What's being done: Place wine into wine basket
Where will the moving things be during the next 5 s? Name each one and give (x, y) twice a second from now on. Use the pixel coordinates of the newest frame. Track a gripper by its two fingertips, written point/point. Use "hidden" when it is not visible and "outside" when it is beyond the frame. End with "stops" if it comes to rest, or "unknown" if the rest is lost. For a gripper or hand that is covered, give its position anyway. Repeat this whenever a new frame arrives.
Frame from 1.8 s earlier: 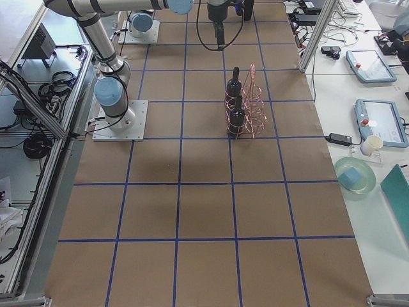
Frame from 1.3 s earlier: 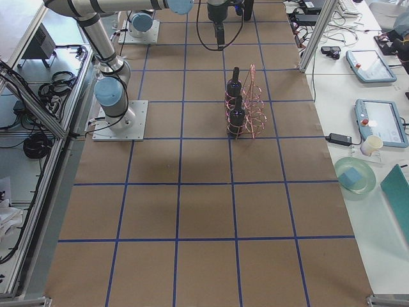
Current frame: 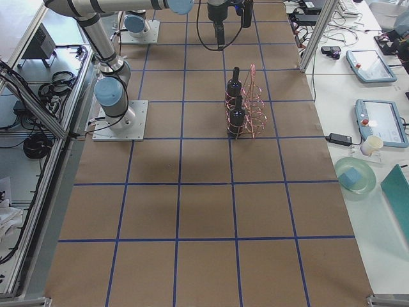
dark wine bottle: (247, 11) (236, 24) (225, 38) (218, 46) (215, 48) stops
robot's left gripper: outside (236, 4)/(237, 7) (225, 21)/(225, 24) (219, 28)/(218, 31) (216, 31)/(215, 34) (216, 32)/(215, 36) (215, 22)/(214, 30) outside/(226, 6) outside outside outside
robot's right gripper: (218, 39)/(220, 52) (218, 39)/(220, 52) (217, 40)/(219, 53) (217, 40)/(219, 53) (217, 40)/(219, 53) (217, 40)/(219, 53) (217, 40)/(219, 53) (219, 39)/(221, 52) (222, 27)/(223, 39) (222, 13)/(221, 24) (218, 18)/(217, 28)

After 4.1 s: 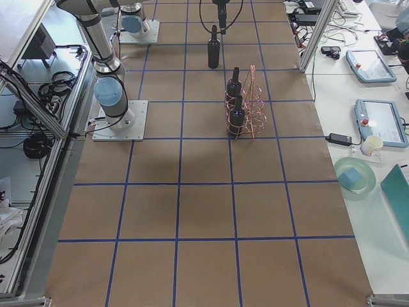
dark wine bottle: (213, 50) (213, 50) (213, 50) (213, 50) (213, 50) (213, 56) (212, 63) (216, 71) (230, 80) (237, 86) (240, 89)
robot's right gripper: (223, 25)/(223, 37) (222, 13)/(220, 24) (218, 19)/(216, 29) (214, 29)/(213, 38) (215, 31)/(214, 38) (216, 31)/(216, 35) (218, 37)/(218, 40) (216, 60)/(218, 64) (230, 64)/(232, 69) (244, 61)/(246, 65) (245, 65)/(247, 70)

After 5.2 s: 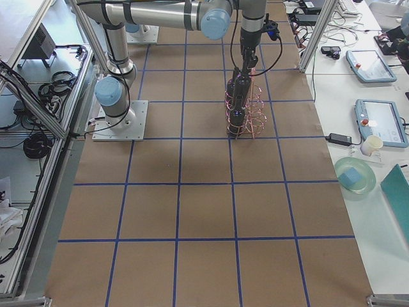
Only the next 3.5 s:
dark wine bottle: (241, 90) (240, 94) (239, 97) (238, 100) stops
robot's right gripper: (245, 68)/(247, 73) (244, 73)/(246, 78) (242, 78)/(244, 83) (242, 75)/(245, 82) (234, 53)/(240, 67) (223, 36)/(226, 49) (220, 31)/(222, 43) (218, 34)/(220, 46)

